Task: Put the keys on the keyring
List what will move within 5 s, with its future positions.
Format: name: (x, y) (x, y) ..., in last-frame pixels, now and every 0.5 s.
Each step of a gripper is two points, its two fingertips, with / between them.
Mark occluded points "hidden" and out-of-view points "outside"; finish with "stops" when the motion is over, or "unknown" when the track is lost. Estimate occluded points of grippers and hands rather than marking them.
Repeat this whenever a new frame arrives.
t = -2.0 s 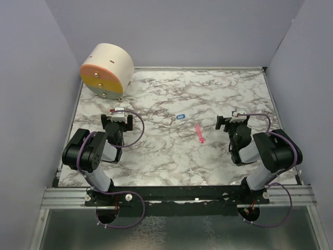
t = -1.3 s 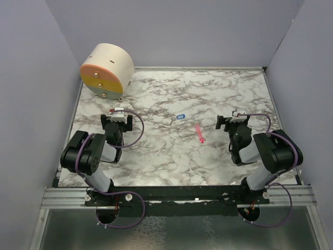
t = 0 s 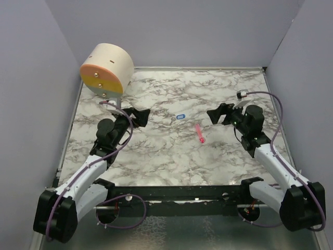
pink strap with keyring: (200, 134) (200, 134) (200, 134) (200, 134) (200, 134) (199, 131) (203, 114) (204, 112) (203, 112) (201, 111) (198, 111)
robot's left gripper: (134, 108)/(149, 109) (153, 107)/(169, 110) (154, 110)/(170, 114) (153, 110)/(169, 113) (153, 110)/(169, 113) (153, 111)/(169, 115) (154, 110)/(171, 114) (155, 108)/(171, 112) (161, 110)/(175, 115) (179, 119)/(188, 125) (184, 121)/(193, 128)
robot's right gripper: (208, 111)/(222, 109) (197, 118)/(211, 115) (198, 124)/(212, 122) (196, 130)/(208, 128) (195, 132)/(204, 130) (197, 126)/(198, 125) (203, 105)/(204, 105) (204, 104)/(205, 104) (202, 106)/(203, 106) (200, 105)/(201, 104) (197, 105)/(198, 104)

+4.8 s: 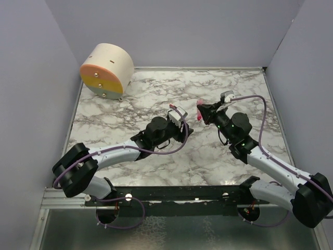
pink strap with keyring: (199, 111) (196, 112) (194, 113) (193, 114) (192, 114) (192, 114) (192, 114) (191, 114) (191, 114) (182, 112) (171, 109)
robot's left gripper: (185, 122)/(193, 129) (182, 116)/(193, 125) (187, 117)/(197, 127) (189, 118)/(198, 127) (190, 119)/(197, 126) (191, 121)/(196, 126) (192, 121)/(195, 125) (193, 122)/(195, 125) (194, 123)/(194, 123) (193, 121)/(193, 121) (181, 120)/(181, 120)
robot's right gripper: (198, 105)/(199, 104) (194, 106)/(195, 106) (192, 107)/(192, 107) (190, 109)/(191, 109) (190, 110)/(190, 109) (190, 110)/(190, 109) (189, 110)/(190, 109) (189, 110)/(190, 110) (189, 110)/(190, 110) (185, 106)/(187, 105) (185, 106)/(193, 101)

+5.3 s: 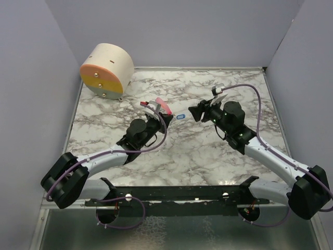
pink strap with keyring: (164, 107) (160, 106) (158, 107) (156, 106) (154, 105) (153, 104) (152, 105) (151, 105) (150, 105) stops
key with blue tag: (179, 118) (179, 118) (179, 118) (179, 118) (180, 118) (181, 118) hidden (182, 121) (183, 124) (183, 129) (183, 131)
robot's left gripper: (172, 115)/(172, 115) (165, 110)/(165, 110) (163, 111)/(164, 111) (161, 111)/(161, 112) (158, 110)/(158, 110) (157, 110)/(157, 110) (156, 110)/(156, 110) (155, 110)/(155, 110) stops
robot's right gripper: (189, 108)/(198, 104) (189, 114)/(197, 111) (188, 117)/(195, 115) (182, 113)/(188, 111) (176, 113)/(185, 109) (173, 114)/(180, 110) (172, 117)/(178, 113) (174, 119)/(177, 117) (179, 127)/(182, 125) (178, 129)/(182, 127) (177, 127)/(179, 126)

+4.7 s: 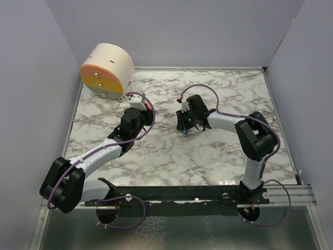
pink strap with keyring: (148, 106) (147, 105) (147, 105) (147, 105) (149, 104) (156, 104) (164, 107) (165, 107) (167, 106) (170, 105) (172, 106)
key with blue tag: (184, 131) (183, 131) (183, 131) (182, 131) (179, 127) (180, 126) (182, 126) (183, 125) (184, 125) (187, 124) (188, 123)
robot's left gripper: (153, 110)/(154, 110) (153, 110)/(153, 110) (153, 110)/(153, 110) (153, 110)/(153, 110) (156, 110)/(156, 110) (165, 113)/(165, 113) (171, 116)/(172, 116) (172, 115)/(173, 116) (174, 113)/(174, 113) (176, 112)/(176, 112) (176, 115)/(176, 115)
robot's right gripper: (177, 128)/(181, 126) (177, 127)/(179, 126) (177, 128)/(179, 127) (179, 129)/(179, 129) (174, 120)/(175, 120) (179, 118)/(179, 118) (181, 118)/(181, 118) (182, 117)/(182, 117) (183, 116)/(183, 116) (187, 117)/(187, 117) (188, 115)/(188, 115)

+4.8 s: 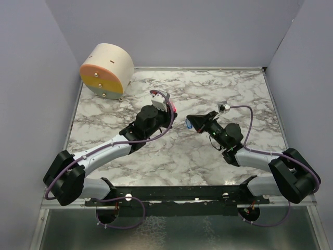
pink strap with keyring: (171, 106) (172, 106) (173, 106) (171, 106) (171, 106) (173, 107) (174, 107) (176, 108) (178, 109) (179, 109) (181, 110)
key with blue tag: (188, 123) (187, 123) (186, 124) (184, 127) stops
robot's left gripper: (176, 113)/(176, 114) (177, 115)/(177, 115) (177, 115)/(177, 115) (177, 114)/(178, 114) (178, 115)/(178, 115) (179, 116)/(179, 117) (180, 116)/(180, 116) (181, 118)/(181, 118) stops
robot's right gripper: (187, 115)/(188, 115) (188, 115)/(188, 115) (185, 116)/(185, 116) (183, 120)/(183, 120) (182, 120)/(182, 120) (182, 121)/(182, 121) (183, 121)/(183, 121) stops

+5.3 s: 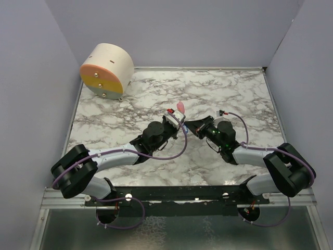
pink strap with keyring: (181, 110) (184, 112) (187, 114) (189, 117) (191, 119) (192, 120) (193, 125) (193, 131) stops
key with blue tag: (185, 129) (186, 129) (186, 129) (187, 128) (188, 128) (189, 128) (190, 128) stops
robot's right gripper: (185, 122)/(185, 122) (185, 122)/(185, 123) (186, 122)/(186, 122) (187, 122)/(187, 122) (188, 122)/(188, 122) (190, 121)/(190, 122) (191, 120)/(191, 121) stops

